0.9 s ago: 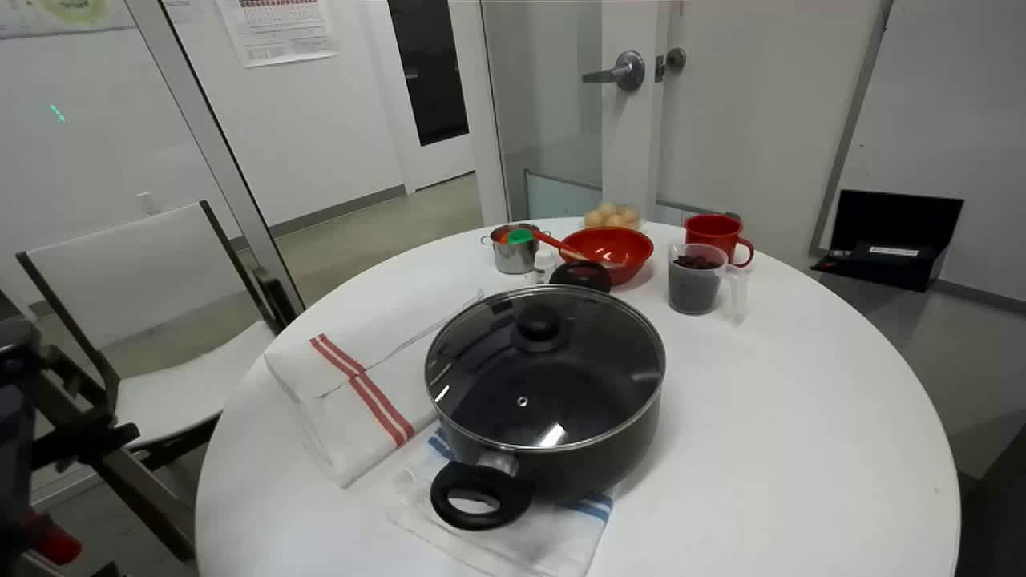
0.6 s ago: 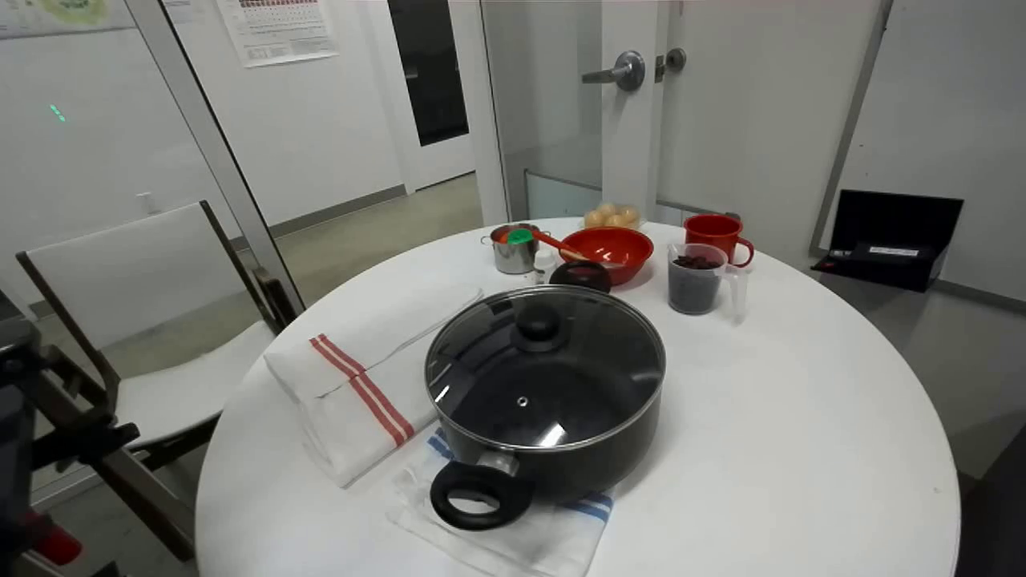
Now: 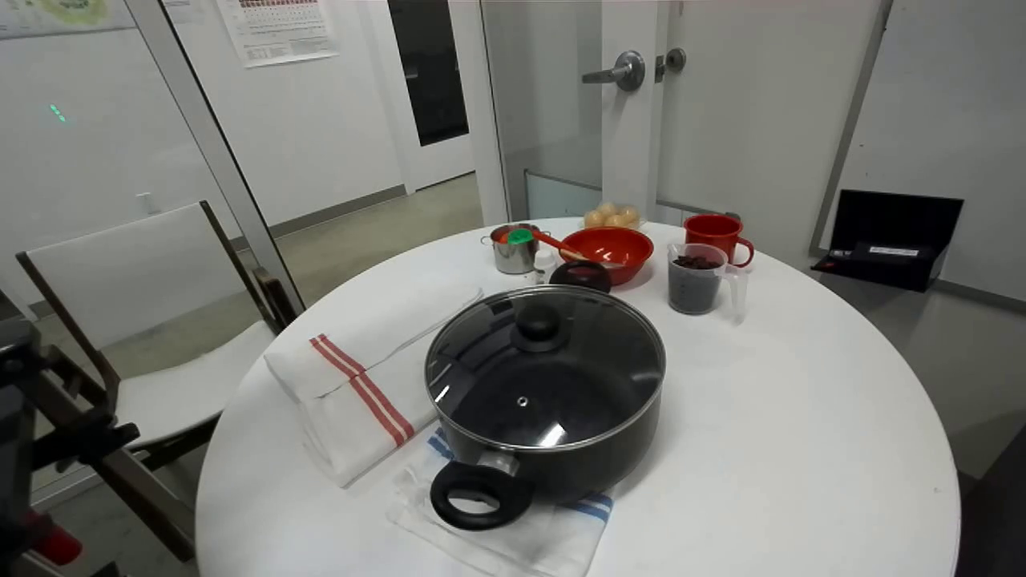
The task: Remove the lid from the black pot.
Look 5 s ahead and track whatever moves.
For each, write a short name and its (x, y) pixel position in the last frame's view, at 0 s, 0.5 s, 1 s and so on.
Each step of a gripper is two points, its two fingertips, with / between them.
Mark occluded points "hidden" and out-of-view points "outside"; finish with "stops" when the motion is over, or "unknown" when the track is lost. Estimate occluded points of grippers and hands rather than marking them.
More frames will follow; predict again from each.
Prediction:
glass lid with black knob: (545, 365) (545, 365) (545, 365) (545, 365) (545, 365) (545, 365) (545, 365) (545, 365) (546, 365) (548, 362) (567, 319)
gripper: outside outside (531, 59)/(437, 82) (620, 194)/(525, 189) (611, 258)/(530, 244) (580, 298)/(508, 280) (568, 329)/(498, 306) (575, 334)/(504, 311) (563, 333)/(520, 319) (560, 331)/(523, 319) (579, 284)/(539, 275)

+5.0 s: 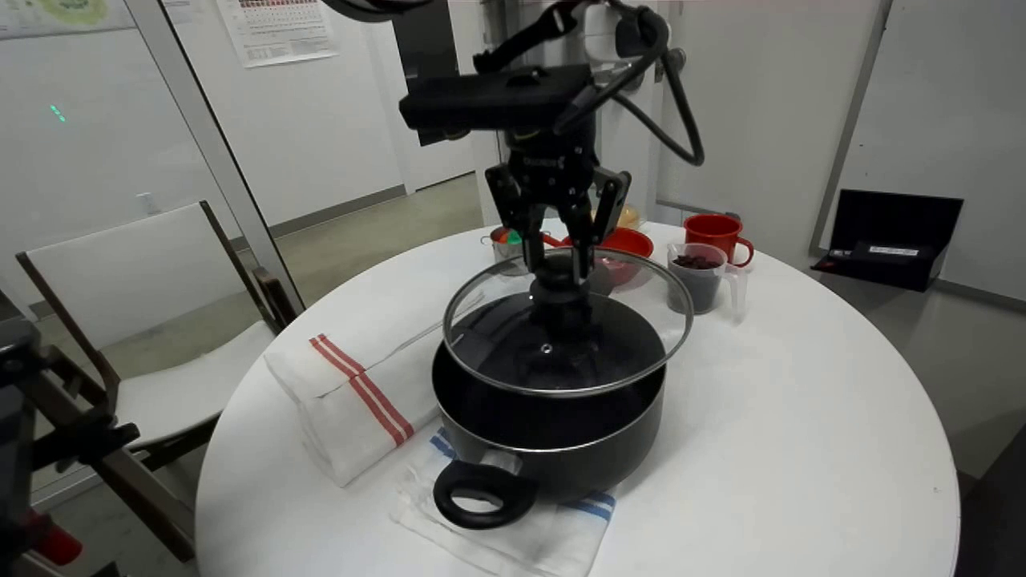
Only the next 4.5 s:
glass lid with black knob: (567, 319) (554, 249) (502, 204) (470, 213) (464, 249) (469, 277) (475, 305) (474, 313) stops
gripper: (579, 284)/(539, 275) (565, 210)/(525, 208) (511, 168)/(476, 171) (477, 180)/(445, 183) (474, 223)/(445, 225) (485, 258)/(457, 259) (489, 287)/(462, 287) (485, 289)/(458, 289) (483, 288)/(456, 288) (494, 271)/(443, 270)

